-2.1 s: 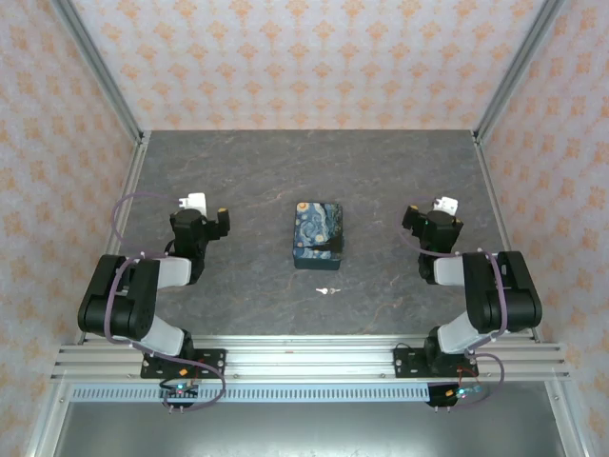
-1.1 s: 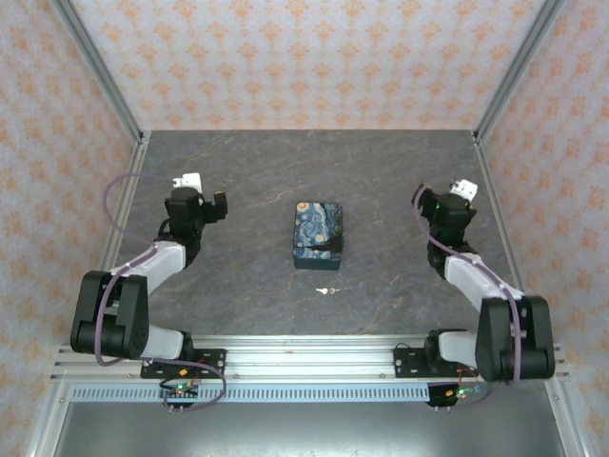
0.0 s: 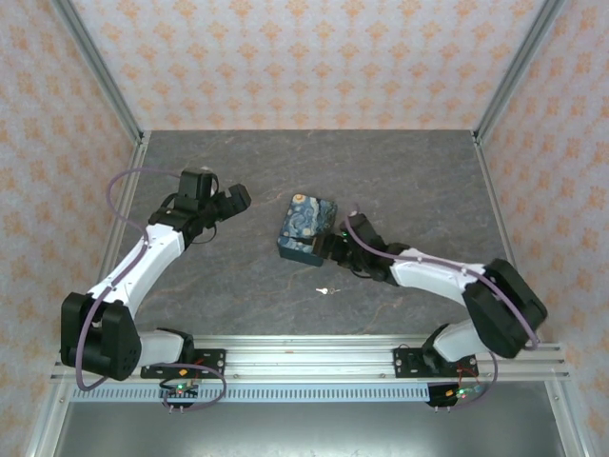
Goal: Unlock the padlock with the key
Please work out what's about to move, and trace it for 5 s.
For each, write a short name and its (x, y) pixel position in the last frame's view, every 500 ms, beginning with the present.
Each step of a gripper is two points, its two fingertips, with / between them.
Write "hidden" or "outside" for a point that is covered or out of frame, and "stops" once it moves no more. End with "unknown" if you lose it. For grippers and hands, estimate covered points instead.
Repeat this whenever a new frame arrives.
Starry Night tin box: (306, 229) (287, 222) (287, 222) (287, 222) (296, 221) (305, 221) (309, 220) (306, 216) stops
robot's left gripper: (213, 211)/(243, 197) (216, 212)/(244, 194) (234, 230)/(257, 210) (253, 232)/(276, 212) (276, 213)/(300, 196) (262, 209)/(284, 192) (263, 228)/(284, 214) (272, 234)/(294, 222) (268, 242)/(290, 227) (266, 250)/(288, 233) (266, 251)/(289, 234)
robot's right gripper: (318, 246)/(340, 254) (289, 231)/(310, 238) (314, 192)/(336, 201) (303, 197)/(323, 206) (319, 218)/(337, 229) (340, 213)/(358, 226) (320, 237)/(336, 247) (308, 217)/(324, 228) (326, 250)/(345, 253) (325, 272)/(343, 272) (318, 284)/(334, 282)

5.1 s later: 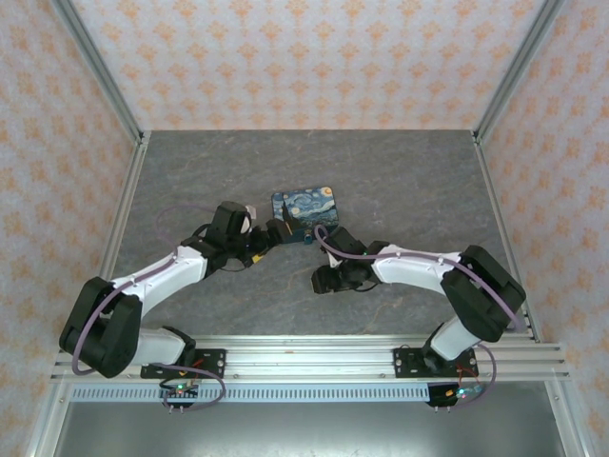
robot's left gripper: (267, 251)/(289, 234) (266, 254)/(289, 237) (267, 254)/(289, 237) (267, 256)/(290, 238) (261, 251)/(285, 235) (269, 249)/(291, 232) (292, 255)/(307, 235) (305, 249)/(313, 231) (317, 242)/(322, 229) (317, 238)/(320, 232) (318, 234)/(318, 234)
robot's right gripper: (318, 286)/(334, 283) (322, 295)/(336, 289) (325, 293)/(337, 288) (328, 292)/(332, 290) (329, 289)/(329, 289) (330, 275)/(330, 275) (329, 262)/(329, 262) (324, 246)/(324, 246) stops

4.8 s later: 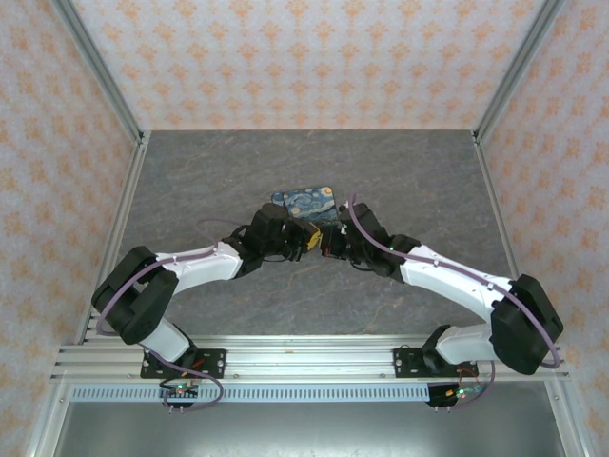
small silver keys: hidden (322, 241) (322, 222) (321, 215) (321, 208) stops
robot's left gripper: (318, 236)/(319, 233) (318, 233)/(318, 233) (321, 210)/(321, 210) (318, 200)/(318, 200) (319, 195)/(319, 195) stops
robot's right gripper: (323, 241)/(323, 241) (326, 241)/(336, 244) (337, 215)/(344, 226) (335, 194)/(337, 208) (333, 195)/(336, 209) (322, 198)/(323, 207) (320, 201)/(320, 206) (320, 201)/(321, 205) stops

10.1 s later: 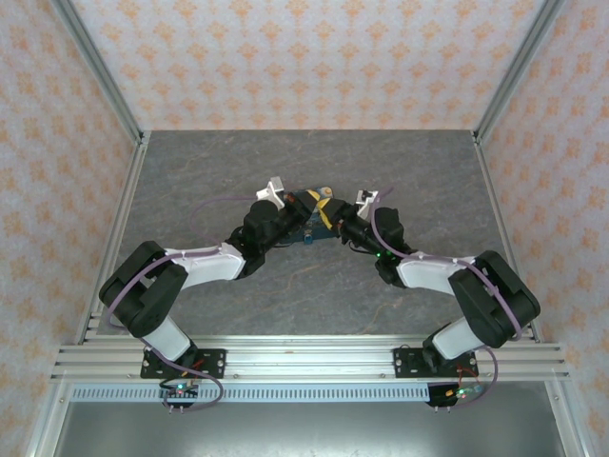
small silver keys: (319, 207) (317, 208) (320, 213) (323, 218) (324, 218) (324, 217) (324, 216) (324, 214) (325, 217) (334, 215) (334, 214)
robot's left gripper: (317, 195)/(317, 195) (316, 196)/(316, 196) (316, 199)/(318, 196) (293, 201)/(301, 188) (294, 212)/(302, 202) (317, 215)/(322, 208) (322, 208)/(324, 205) (322, 204)/(322, 204) (323, 208)/(323, 208) (331, 206)/(331, 206) (333, 205)/(333, 205)
robot's right gripper: (319, 204)/(320, 208) (319, 205)/(319, 206) (322, 208)/(322, 208) (329, 214)/(329, 214) (329, 215)/(329, 215) (330, 213)/(330, 213) (331, 211)/(331, 211) (332, 208)/(332, 208) (352, 204)/(355, 217) (340, 204)/(344, 210) (336, 204)/(338, 209)

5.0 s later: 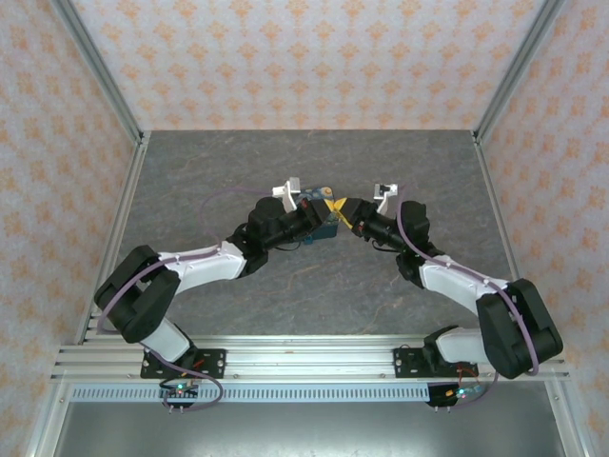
small silver keys: (334, 214) (334, 215) (334, 215) (334, 215) (334, 215) (334, 215) (335, 216) (332, 207) (321, 187) stops
robot's left gripper: (333, 205)/(333, 205) (334, 206)/(334, 206) (335, 204)/(335, 204) (334, 203)/(334, 203) (334, 203)/(334, 203) (331, 203)/(331, 203) (297, 208)/(309, 193) (284, 240)/(305, 231) (296, 240)/(312, 239) (296, 245)/(308, 244) (296, 239)/(307, 239)
robot's right gripper: (336, 204)/(338, 209) (337, 208)/(339, 213) (338, 210)/(339, 214) (339, 212)/(339, 212) (340, 211)/(340, 211) (340, 210)/(340, 210) (344, 213)/(344, 213) (338, 199)/(338, 199) (325, 182)/(325, 182) (324, 187)/(324, 187) (324, 188)/(324, 188)

